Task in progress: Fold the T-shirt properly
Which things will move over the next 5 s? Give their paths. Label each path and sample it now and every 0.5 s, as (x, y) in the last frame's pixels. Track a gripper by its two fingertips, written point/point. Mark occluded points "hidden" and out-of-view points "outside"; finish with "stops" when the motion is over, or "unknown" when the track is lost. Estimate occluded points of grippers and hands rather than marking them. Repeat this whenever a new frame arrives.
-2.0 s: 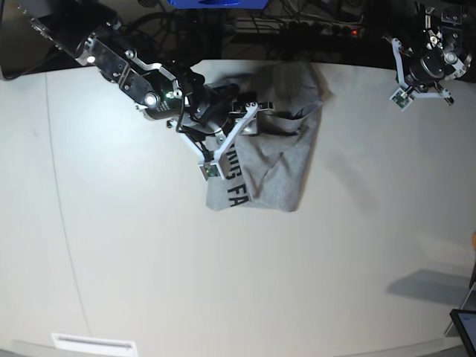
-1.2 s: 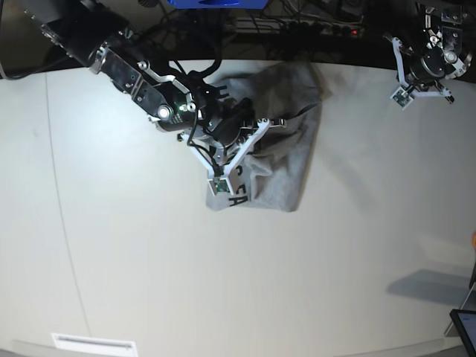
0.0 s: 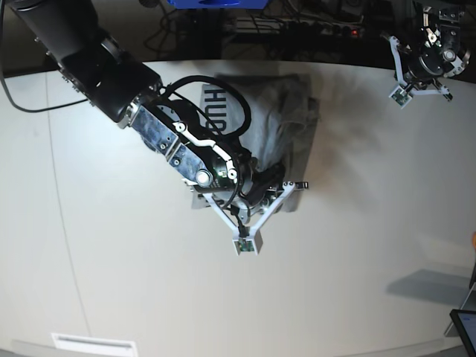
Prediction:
left gripper: (263, 184)/(260, 185) (286, 186)/(283, 188) (286, 187)/(283, 190) (287, 186)/(284, 189) (300, 184)/(289, 190) (272, 184)/(253, 194) (225, 159)/(211, 168) (203, 120)/(196, 128) (200, 97)/(194, 103) (163, 98)/(159, 101) (195, 82)/(191, 85)
right gripper: (407, 83)/(410, 85) (407, 83)/(410, 85) (407, 83)/(410, 85) (407, 83)/(410, 85) (407, 83)/(410, 85) (404, 84)/(407, 86) (394, 79)/(397, 81) (378, 72)/(381, 75) (357, 74)/(361, 77) (330, 89)/(334, 91) (324, 123)/(327, 128)

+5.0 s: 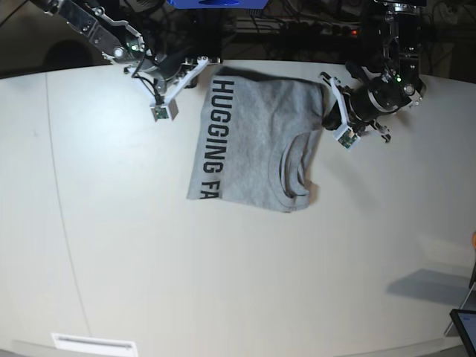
grey printed T-shirt: (257, 141) (257, 141) (257, 141) (257, 141) (257, 142) (254, 149) (247, 162) (235, 171) (216, 175) (207, 172) (207, 172)
left gripper: (195, 82)/(191, 85) (214, 61)/(210, 64) (209, 63)/(206, 66) (209, 69)/(205, 73) (219, 75)/(214, 79) (233, 73)/(229, 76) (241, 69)/(236, 73) (238, 72)/(233, 76) (230, 78)/(226, 81) (224, 83)/(218, 86) (221, 93)/(214, 95)
right gripper: (324, 123)/(327, 128) (321, 146)/(325, 150) (332, 98)/(337, 103) (328, 87)/(334, 94) (306, 91)/(310, 96) (302, 109)/(305, 112) (311, 145)/(314, 148) (295, 184)/(298, 187) (263, 210)/(267, 214) (259, 203)/(263, 207) (289, 176)/(292, 179)

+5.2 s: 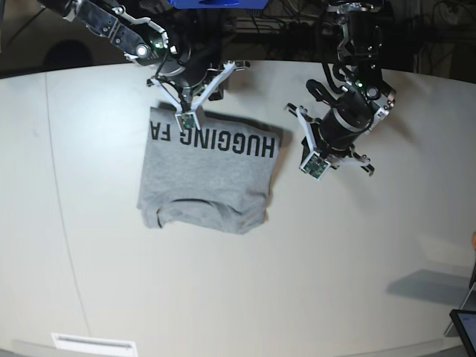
left gripper: (220, 97)/(213, 99) (149, 120)/(144, 123) (158, 126)/(153, 129) (166, 131)/(162, 134) (167, 133)/(163, 135) (167, 134)/(162, 136) (130, 196)/(130, 196) (94, 164)/(97, 164) (92, 88)/(95, 88) outside (132, 28)/(129, 30)
right gripper: (300, 165)/(304, 168) (300, 166)/(303, 169) (268, 155)/(272, 158) (237, 144)/(241, 147) (236, 152)/(239, 155) (242, 164)/(245, 168) (264, 176)/(268, 180) (280, 147)/(284, 150) (278, 85)/(281, 86) outside (280, 20)/(283, 22)

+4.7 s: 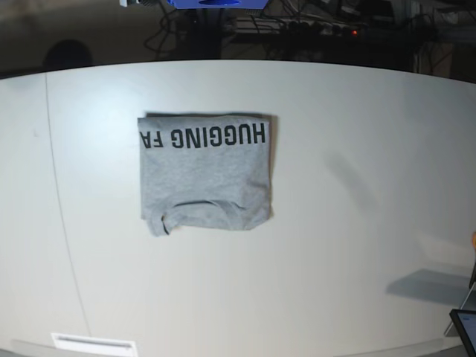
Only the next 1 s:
left gripper: outside (132, 28)/(129, 30) (115, 27)/(112, 29)
right gripper: outside (280, 20)/(283, 22) (280, 32)/(283, 33)

